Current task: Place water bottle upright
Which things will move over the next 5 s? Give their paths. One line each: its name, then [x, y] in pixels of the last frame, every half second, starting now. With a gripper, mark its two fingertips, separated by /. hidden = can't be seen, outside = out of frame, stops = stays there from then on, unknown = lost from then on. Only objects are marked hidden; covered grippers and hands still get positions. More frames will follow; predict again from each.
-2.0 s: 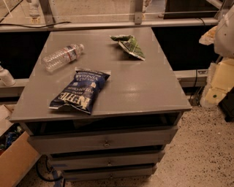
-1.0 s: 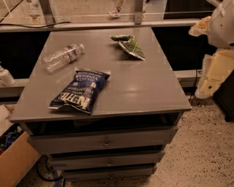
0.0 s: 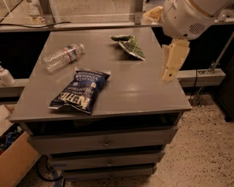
robot gripper with yellow fingers: [164, 81]/[142, 20] [144, 75]/[123, 18] [124, 69]/[104, 16] [107, 65]/[88, 15] [99, 62]/[78, 14] [97, 61]/[75, 14] [91, 60]/[68, 15] [84, 63]/[61, 20] [80, 66]/[56, 28] [78, 68]/[54, 34] [76, 67]/[59, 42]

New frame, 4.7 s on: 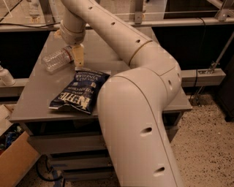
clear plastic water bottle: [63, 58] [63, 58] [64, 56] [66, 54] [68, 51] [66, 52] [62, 48] [56, 42] [56, 39] [60, 37] [68, 30]
robot gripper with yellow fingers: [79, 69]/[55, 35] [75, 66]/[61, 45] [75, 63]/[65, 47] [76, 59]/[67, 45] [78, 56]/[70, 42] [76, 55]/[68, 42] [73, 51]/[61, 38] [68, 43]/[53, 31] [68, 40]/[51, 29] [72, 37]/[54, 26] [80, 30]/[61, 19]

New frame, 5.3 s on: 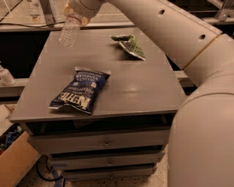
clear plastic water bottle: [72, 25] [73, 23] [74, 20] [75, 20] [78, 21] [79, 19] [78, 20] [80, 23] [81, 25] [82, 29] [83, 32]
robot gripper with yellow fingers: [83, 26]/[65, 15] [83, 24]/[66, 14] [84, 19]/[67, 10] [84, 19]/[68, 11] [84, 19]/[71, 14] [84, 16]/[72, 12] [81, 16]/[71, 14] [81, 16]/[72, 19] [80, 19]/[73, 24] [81, 23]/[75, 29] [82, 26]/[77, 33]

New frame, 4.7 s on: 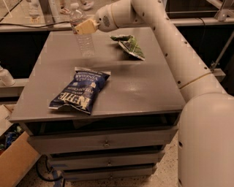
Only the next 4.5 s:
clear plastic water bottle: [82, 31] [84, 33] [86, 36] [87, 38] [88, 40] [89, 42] [88, 43] [87, 45] stops
robot gripper with yellow fingers: [81, 25]/[75, 31] [83, 27]/[78, 34] [85, 29]/[81, 36] [86, 32]/[83, 39] [88, 34]/[84, 41] [89, 35]/[85, 43] [88, 37]/[84, 45] [89, 34]/[83, 49] [97, 29]/[88, 50] [102, 26]/[92, 48]

